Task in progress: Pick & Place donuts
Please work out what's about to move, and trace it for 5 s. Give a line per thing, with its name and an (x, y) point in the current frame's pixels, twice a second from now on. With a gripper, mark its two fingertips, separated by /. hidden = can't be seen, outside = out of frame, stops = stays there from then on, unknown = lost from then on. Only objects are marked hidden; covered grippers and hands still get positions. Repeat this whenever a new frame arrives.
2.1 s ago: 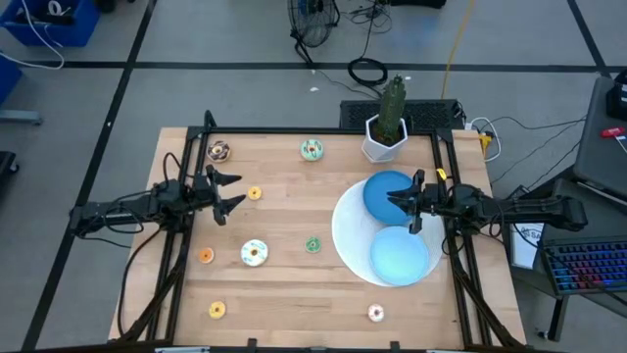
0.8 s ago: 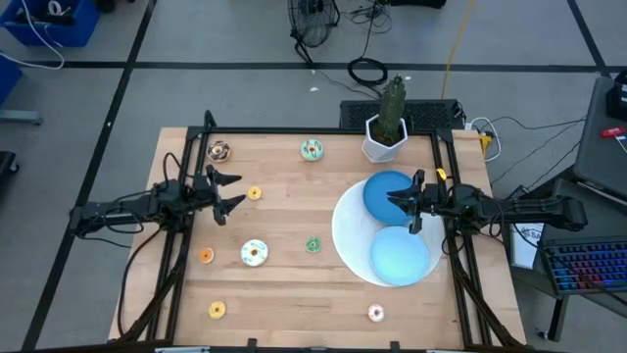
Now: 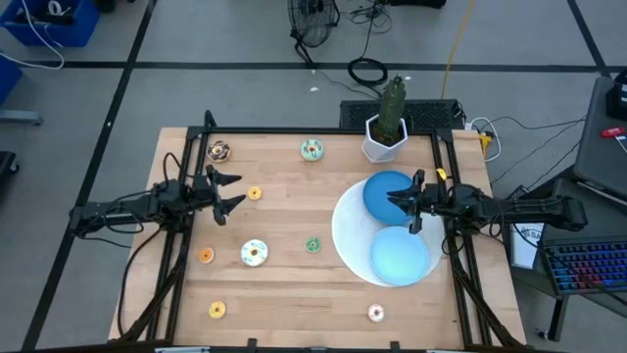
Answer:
small white donut: (376, 313) (376, 313) (376, 313) (376, 313) (376, 313) (376, 313) (376, 313) (376, 313) (376, 313) (372, 312) (364, 308)
robot's right gripper: (387, 197)/(387, 194) (387, 197)/(387, 194) (389, 195)/(389, 192) (384, 215)/(383, 212) (383, 207)/(383, 205) (371, 236)/(371, 233) (383, 314)/(383, 314) (386, 312)/(384, 302) (381, 322)/(375, 304) (375, 317)/(369, 300) (365, 307)/(361, 296)

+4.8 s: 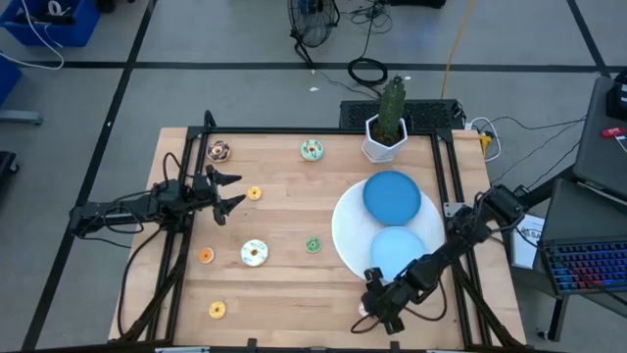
small white donut: (366, 309) (362, 306) (363, 296) (403, 262) (409, 255) (407, 260) stops
robot's right gripper: (368, 310)/(363, 297) (362, 307)/(359, 300) (367, 296)/(365, 292) (400, 265)/(400, 261) (409, 260)/(411, 254) (406, 268)/(410, 255) (407, 268)/(409, 256) (410, 274)/(408, 262) (404, 276)/(396, 261) (398, 251)/(392, 235) (406, 225)/(401, 209)

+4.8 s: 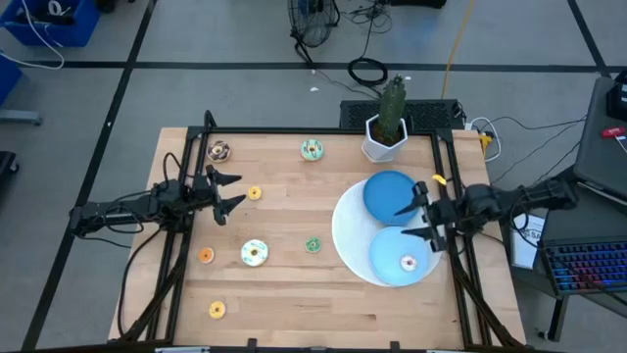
robot's left gripper: (243, 178)/(247, 195) (243, 178)/(247, 195) (243, 178)/(247, 195) (243, 178)/(247, 195) (243, 178)/(247, 195) (243, 178)/(247, 195) (243, 177)/(247, 195) (245, 179)/(250, 194) (240, 178)/(252, 186) (252, 180)/(264, 190) (252, 188)/(263, 199)
robot's right gripper: (402, 230)/(397, 214) (412, 218)/(408, 201) (403, 205)/(403, 190) (396, 210)/(396, 195) stops

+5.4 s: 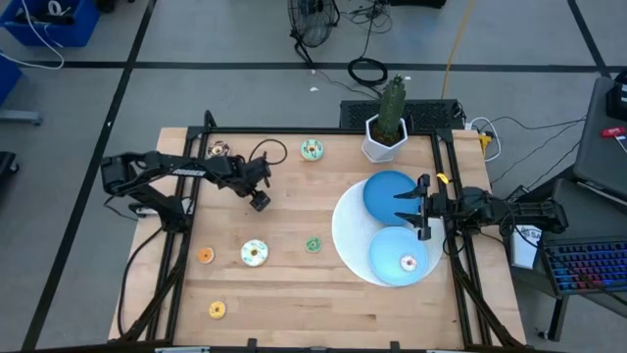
small yellow donut: hidden hidden (255, 193) (255, 193) (254, 193) (253, 193) (273, 199) (325, 217) (363, 234) (375, 229) (378, 207)
robot's left gripper: (249, 188)/(260, 200) (248, 188)/(260, 199) (250, 187)/(261, 198) (253, 187)/(263, 199) (249, 190)/(260, 201) (249, 193)/(257, 201) (277, 196)/(279, 202) (332, 218)/(330, 227) (377, 233)/(375, 242) (379, 223)/(377, 233) (387, 193)/(384, 201)

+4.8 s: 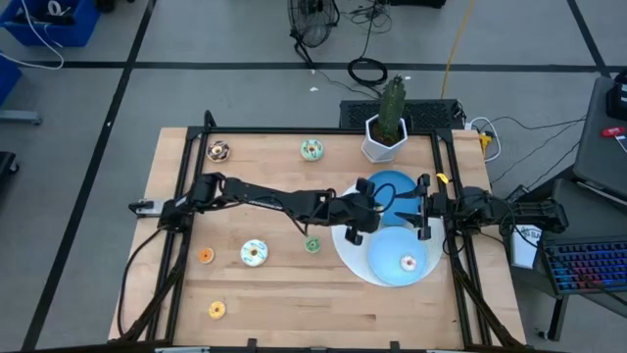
small yellow donut: (377, 218) (379, 193) (379, 180) (379, 178) (379, 178) (379, 180) (377, 194) (385, 227) (395, 251) (394, 259) (401, 265)
robot's left gripper: (382, 203)/(380, 212) (386, 175)/(383, 183) (383, 166)/(380, 173) (383, 166)/(380, 173) (382, 167)/(379, 174) (382, 168)/(379, 176) (373, 185)/(370, 194) (367, 196)/(364, 205) (365, 189)/(363, 198) (362, 188)/(360, 197) (356, 196)/(355, 205)
robot's right gripper: (394, 213)/(394, 198) (394, 212)/(394, 198) (397, 182)/(402, 171) (383, 182)/(388, 172) (372, 178)/(377, 169) (371, 176)/(373, 171) (370, 189)/(370, 189) (383, 239)/(383, 239) (392, 248)/(393, 243) (394, 264)/(393, 253) (388, 257)/(382, 242)

